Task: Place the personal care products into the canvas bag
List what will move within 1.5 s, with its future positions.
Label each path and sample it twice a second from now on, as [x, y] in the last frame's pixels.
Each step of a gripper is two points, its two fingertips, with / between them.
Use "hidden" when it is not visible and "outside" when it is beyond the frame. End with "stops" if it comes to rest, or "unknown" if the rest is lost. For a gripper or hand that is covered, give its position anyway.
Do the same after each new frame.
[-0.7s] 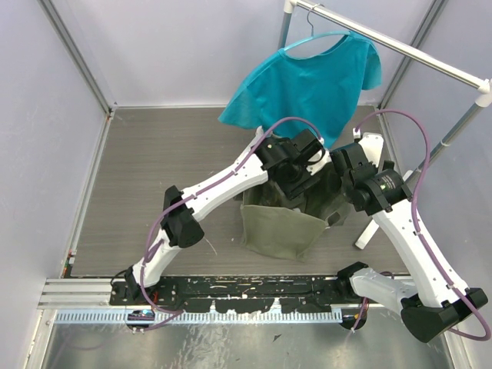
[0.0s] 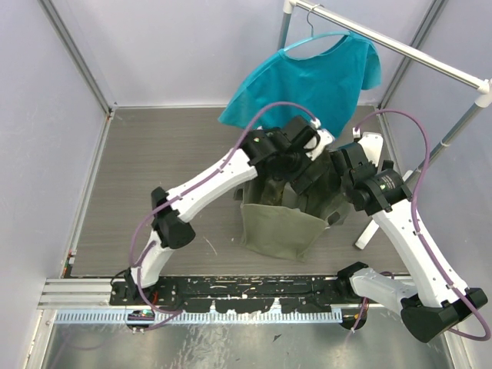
robot's left gripper: [287, 166]/[305, 187] [229, 99]/[261, 113] [173, 124]/[202, 122] [158, 139]/[186, 132]
robot's right gripper: [341, 183]/[375, 189] [335, 170]/[370, 173] [337, 128]/[372, 129] [361, 142]/[392, 147]

